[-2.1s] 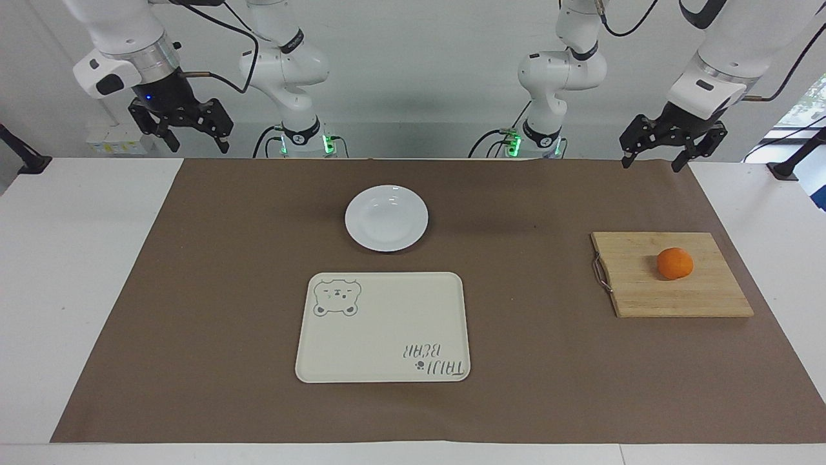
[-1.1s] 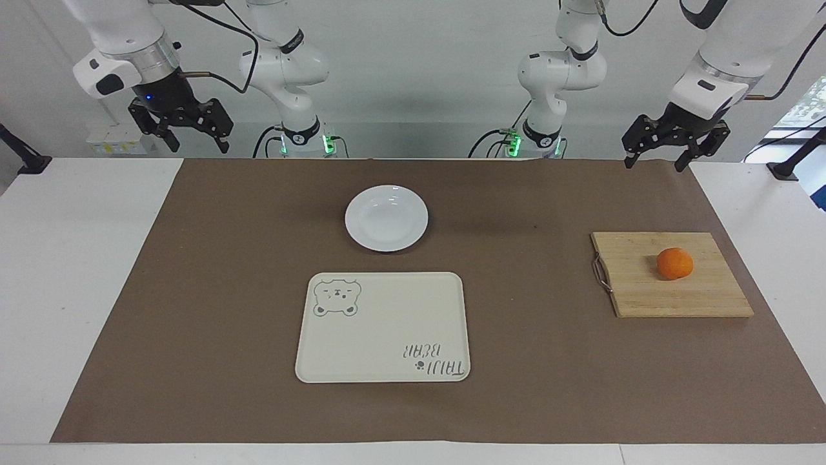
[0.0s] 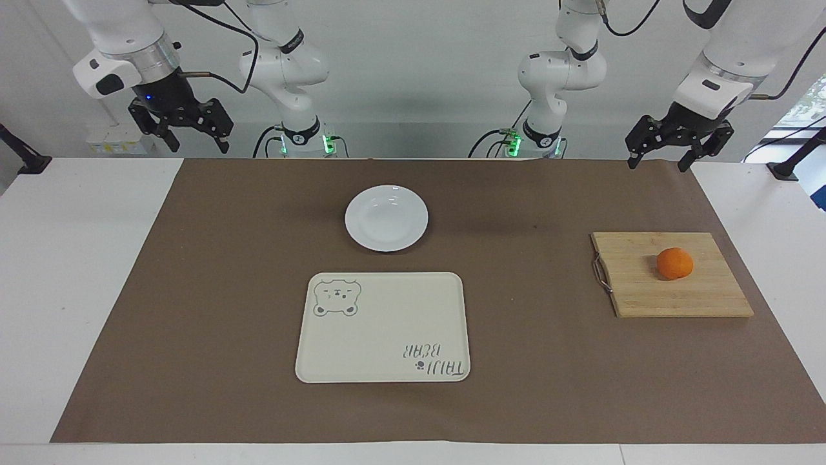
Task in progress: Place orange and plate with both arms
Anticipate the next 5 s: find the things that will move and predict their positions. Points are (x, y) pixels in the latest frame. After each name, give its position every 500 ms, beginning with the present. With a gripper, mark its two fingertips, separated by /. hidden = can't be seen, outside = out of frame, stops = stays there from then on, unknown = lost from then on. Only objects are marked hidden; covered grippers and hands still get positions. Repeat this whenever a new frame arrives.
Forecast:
robot's left gripper: (634, 166)/(681, 168) (634, 166)/(681, 168) (634, 165)/(681, 167) (652, 188)/(697, 188) (673, 220)/(715, 218) (677, 257)/(714, 253) (667, 270)/(702, 266) (667, 268)/(704, 264) (662, 267)/(698, 264) (661, 267)/(694, 264) (668, 270)/(698, 268)

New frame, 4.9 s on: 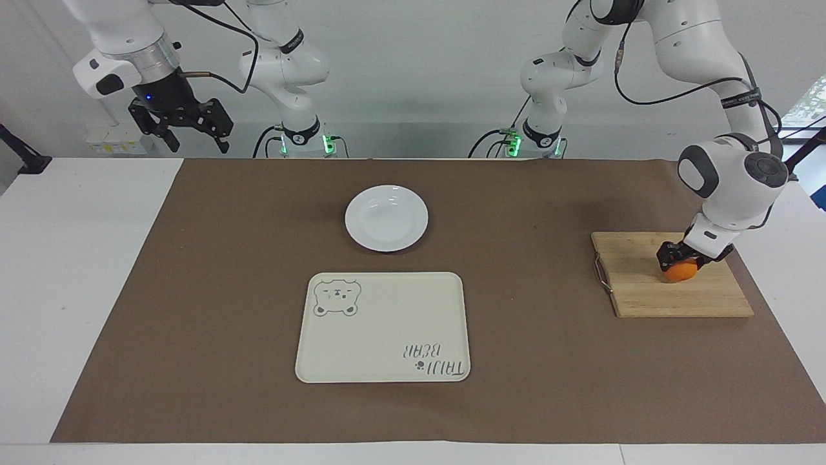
orange: (680, 266) (673, 267) (562, 238) (476, 213) (439, 213) (378, 214) stops
robot's left gripper: (667, 269)/(696, 268) (658, 268)/(689, 268) (542, 236)/(572, 239) (452, 211)/(481, 217) (388, 212)/(414, 220) (364, 214)/(389, 221) (369, 211)/(400, 220) (442, 206)/(478, 210) (528, 224)/(568, 227) (574, 231)/(616, 234) (589, 232)/(632, 233)
robot's right gripper: (177, 148)/(223, 149) (177, 148)/(223, 149) (176, 147)/(222, 149) (171, 147)/(217, 149) (169, 152)/(215, 154) (173, 152)/(218, 154) (175, 153)/(221, 155) (185, 161)/(230, 161) (248, 208)/(286, 202) (302, 228)/(333, 222) (326, 226)/(352, 218)

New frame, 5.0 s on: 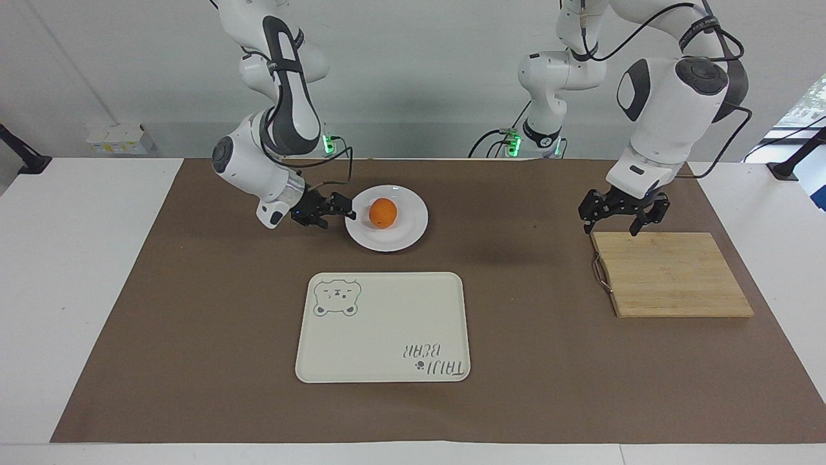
orange: (382, 213) (382, 213) (382, 213) (386, 213) (396, 218) (412, 228) (415, 242) (418, 249) (412, 286) (410, 306) (410, 310)
white plate: (386, 217) (386, 217) (386, 217) (391, 218) (394, 221) (395, 225) (398, 232) (399, 241) (391, 281) (387, 303) (387, 308)
robot's left gripper: (590, 231)/(632, 232) (610, 194)/(657, 194) (615, 186)/(663, 186) (615, 184)/(662, 184) (613, 182)/(659, 183) (615, 178)/(661, 178) stops
robot's right gripper: (327, 226)/(353, 218) (339, 222)/(363, 214) (344, 218)/(363, 212) (355, 216)/(359, 215) (359, 217)/(361, 216) (360, 222)/(362, 221) (362, 231)/(363, 230) (354, 247)/(355, 246) (349, 281)/(350, 281) (346, 296)/(347, 295) (347, 301)/(348, 300)

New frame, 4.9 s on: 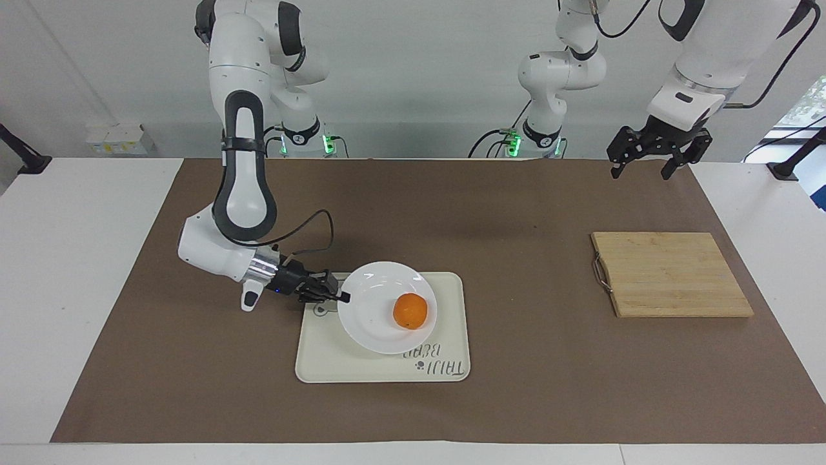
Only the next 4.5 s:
orange: (410, 310) (410, 311) (405, 317) (380, 320) (372, 324) stops
robot's right gripper: (347, 300)/(348, 300) (347, 303)/(348, 302) (335, 308)/(349, 299) (292, 309)/(322, 294) (249, 283)/(289, 275) (217, 229)/(257, 228) (205, 199)/(243, 201) (186, 188)/(226, 190) (169, 154)/(216, 156) (176, 151)/(224, 153)

